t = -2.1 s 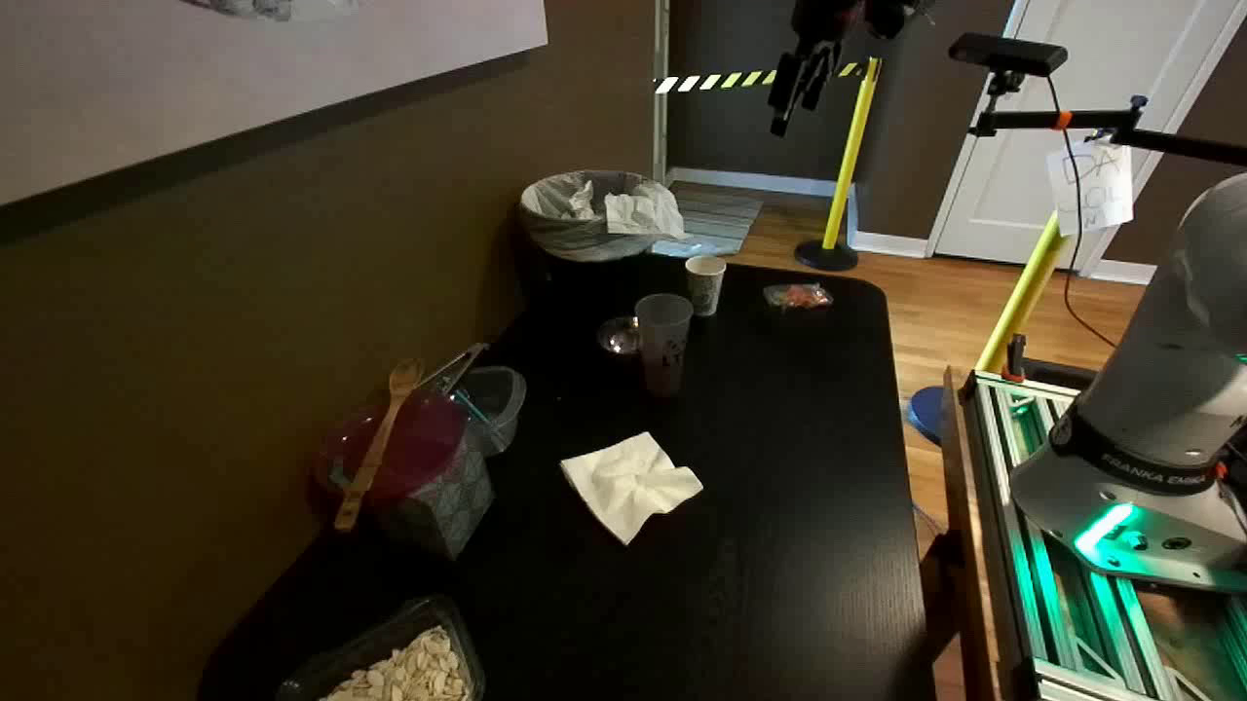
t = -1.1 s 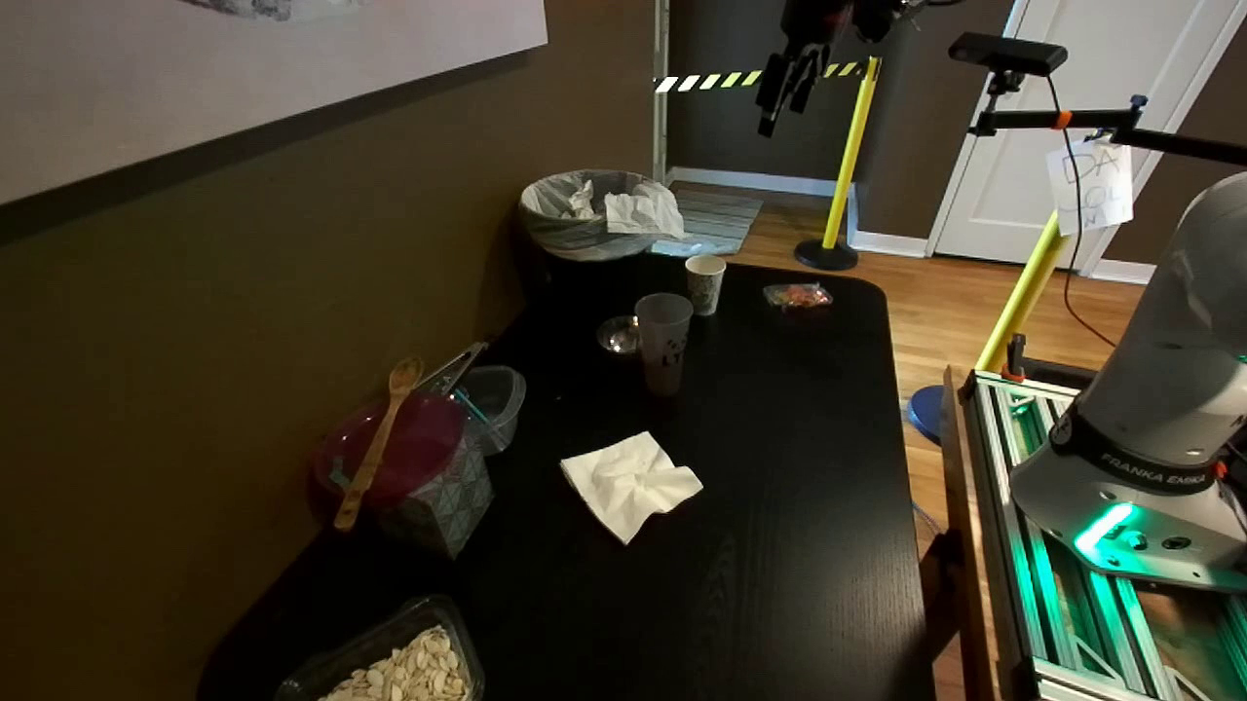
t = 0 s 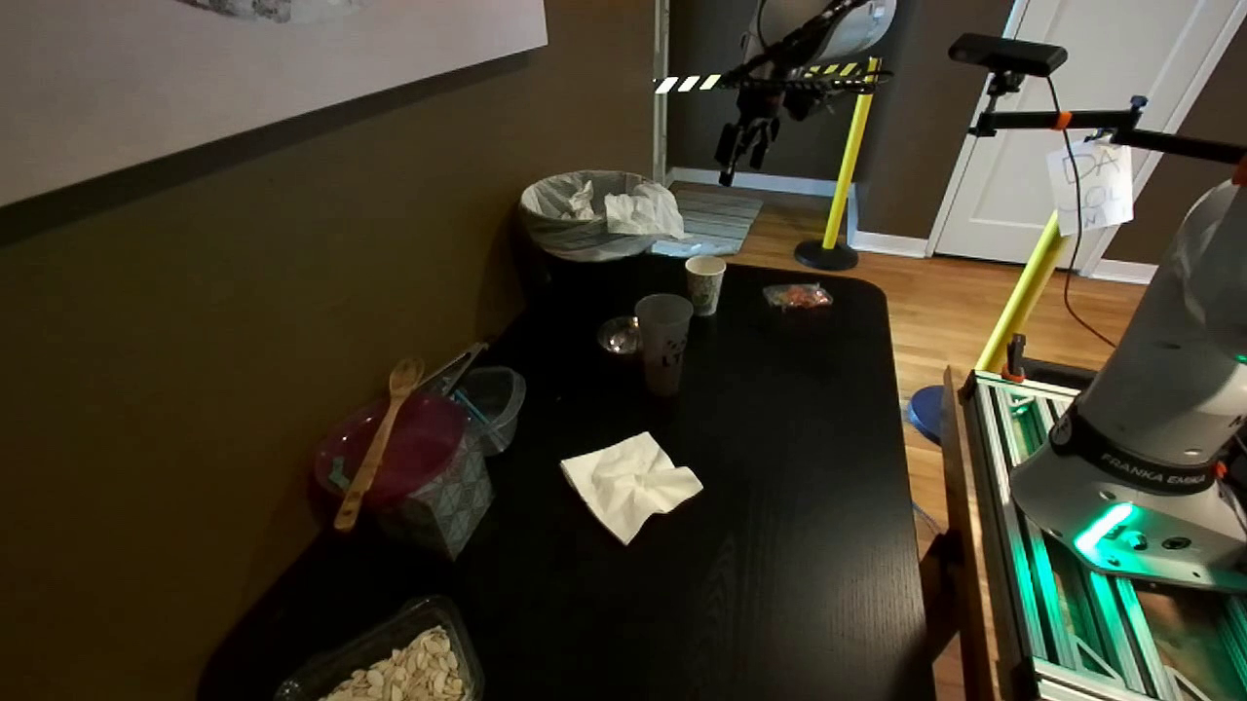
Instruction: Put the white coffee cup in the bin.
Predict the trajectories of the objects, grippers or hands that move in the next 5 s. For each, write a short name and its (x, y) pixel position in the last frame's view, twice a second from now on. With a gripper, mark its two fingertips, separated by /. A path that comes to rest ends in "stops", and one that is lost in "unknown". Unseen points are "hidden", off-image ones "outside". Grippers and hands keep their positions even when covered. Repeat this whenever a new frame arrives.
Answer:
white paper coffee cup: (705, 284) (705, 284) (705, 284) (705, 284) (705, 284) (705, 284) (705, 284) (706, 272) (710, 208) (714, 145) (696, 115)
gripper: (754, 167)/(727, 184) (747, 188)/(719, 205) (740, 194)/(709, 211) (744, 202)/(712, 218) (756, 237)/(724, 249) (743, 259)/(709, 265) (741, 263)/(717, 266) (726, 268)/(722, 268) (733, 253)/(731, 253) (743, 152)/(742, 151) (720, 48)/(718, 47)

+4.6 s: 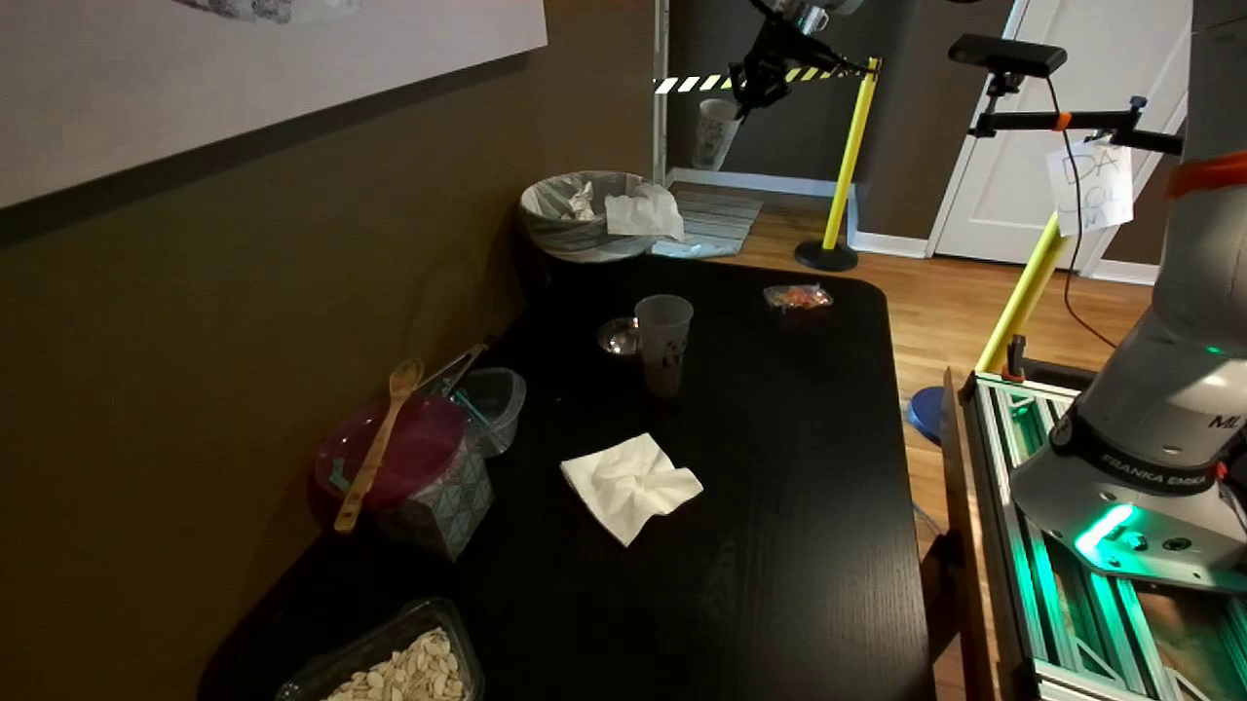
white paper coffee cup: (715, 132) (692, 111) (668, 90) (647, 93) (632, 142) (622, 164) (614, 166) (613, 184) (610, 197) stops
gripper: (741, 124)/(740, 124) (711, 45)/(710, 44) (702, 48)/(700, 47) (663, 80)/(662, 79) (650, 133)/(649, 132) (643, 147)/(642, 147) (638, 149)/(637, 149) (635, 169)/(633, 169) (628, 189)/(627, 190) (634, 200)/(633, 200) (624, 197)/(618, 200)

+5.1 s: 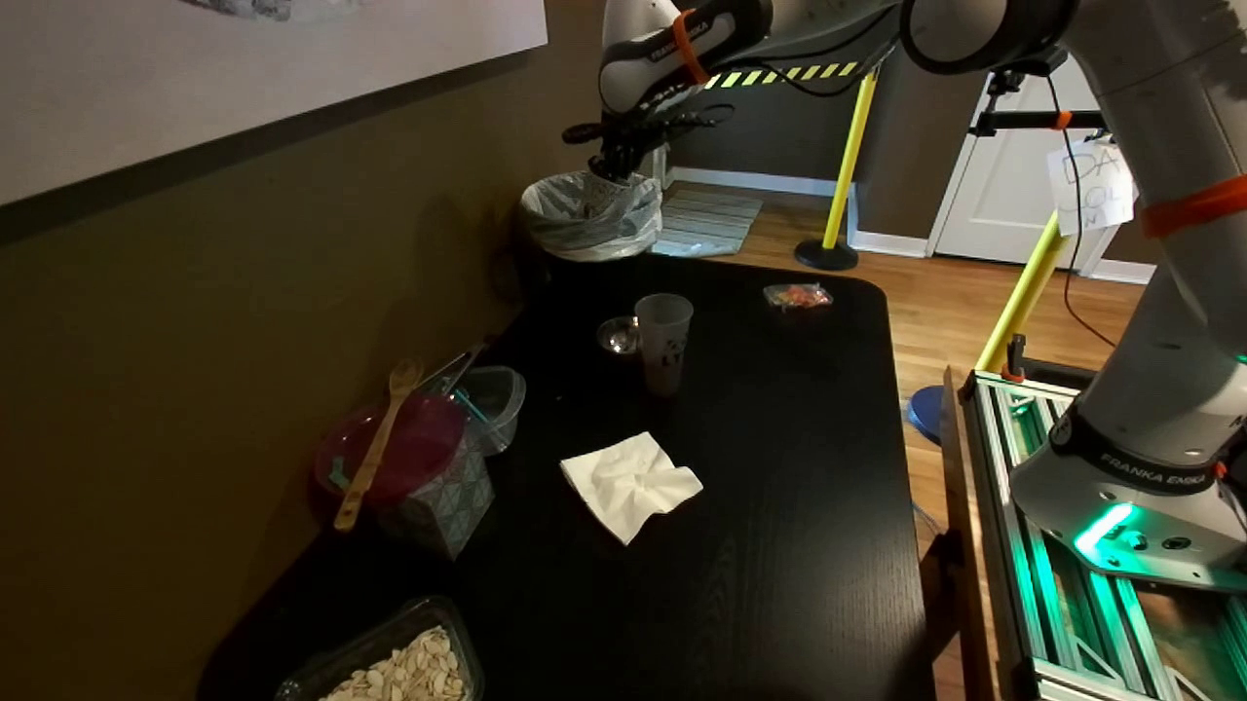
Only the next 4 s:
gripper: (622, 190)/(611, 197) (632, 143)/(604, 160) (631, 118)/(600, 137) (647, 124)/(622, 144) (638, 135)/(623, 156) (626, 139)/(616, 161) (562, 171)/(566, 201) (527, 205)/(540, 241) (521, 206)/(533, 244)

